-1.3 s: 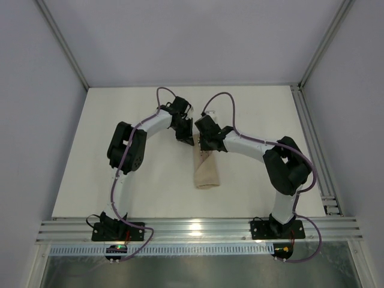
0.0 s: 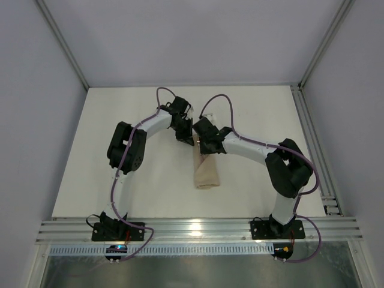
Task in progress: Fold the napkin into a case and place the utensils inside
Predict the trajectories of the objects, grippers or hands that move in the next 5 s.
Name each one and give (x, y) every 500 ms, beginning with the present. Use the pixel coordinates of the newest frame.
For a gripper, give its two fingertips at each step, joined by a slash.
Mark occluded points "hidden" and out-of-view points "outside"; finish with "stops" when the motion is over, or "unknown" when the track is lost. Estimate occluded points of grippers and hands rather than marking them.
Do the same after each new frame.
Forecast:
robot's left gripper: (194, 145)/(194, 145) (194, 145)/(194, 145) (194, 145)/(194, 145) (194, 145)/(194, 145) (194, 145)/(194, 145) (194, 145)/(194, 145) (194, 145)/(194, 145) (194, 145)/(194, 145) (193, 146)/(193, 145) (185, 150)/(189, 150) (194, 174)/(198, 175)
robot's right gripper: (204, 151)/(207, 151) (200, 148)/(204, 147) (203, 151)/(206, 150) (205, 152)/(207, 152) (206, 154)/(207, 154) (201, 149)/(206, 148) (199, 152)/(201, 152) (200, 155)/(201, 155) (198, 149)/(205, 148) (213, 153)/(220, 154) (216, 160)/(221, 161)

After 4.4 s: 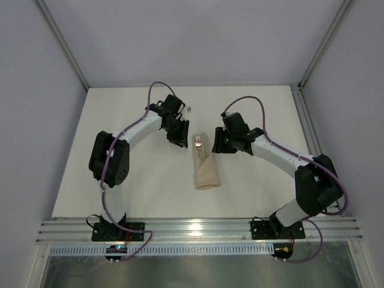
beige folded napkin: (206, 163) (206, 163) (206, 162) (203, 160) (203, 159) (202, 158) (196, 149) (187, 137) (174, 126) (168, 120) (166, 120)
silver fork: (202, 157) (202, 157) (202, 157) (201, 155) (201, 154) (200, 152) (195, 144) (187, 133) (175, 122) (170, 116) (169, 116)
silver knife: (207, 155) (207, 155) (207, 155) (206, 154) (206, 153) (205, 152) (200, 144) (192, 134) (180, 125) (174, 119) (172, 119)
robot's left gripper: (185, 147)/(188, 147) (194, 173)/(198, 175) (193, 175)/(196, 176) (188, 169)/(191, 172) (200, 176)/(201, 177) (198, 180)/(199, 181) (184, 164)/(185, 166) (169, 154)/(171, 158) (142, 140)/(146, 143) (131, 143)/(135, 145) (123, 146)/(129, 149)
robot's right gripper: (213, 151)/(220, 151) (215, 160)/(221, 160) (215, 160)/(220, 160) (210, 162)/(215, 162) (210, 163)/(215, 164) (210, 165)/(214, 166) (201, 158)/(203, 158) (187, 146)/(189, 148) (168, 135)/(169, 137) (162, 126)/(166, 130) (173, 133)/(187, 140)

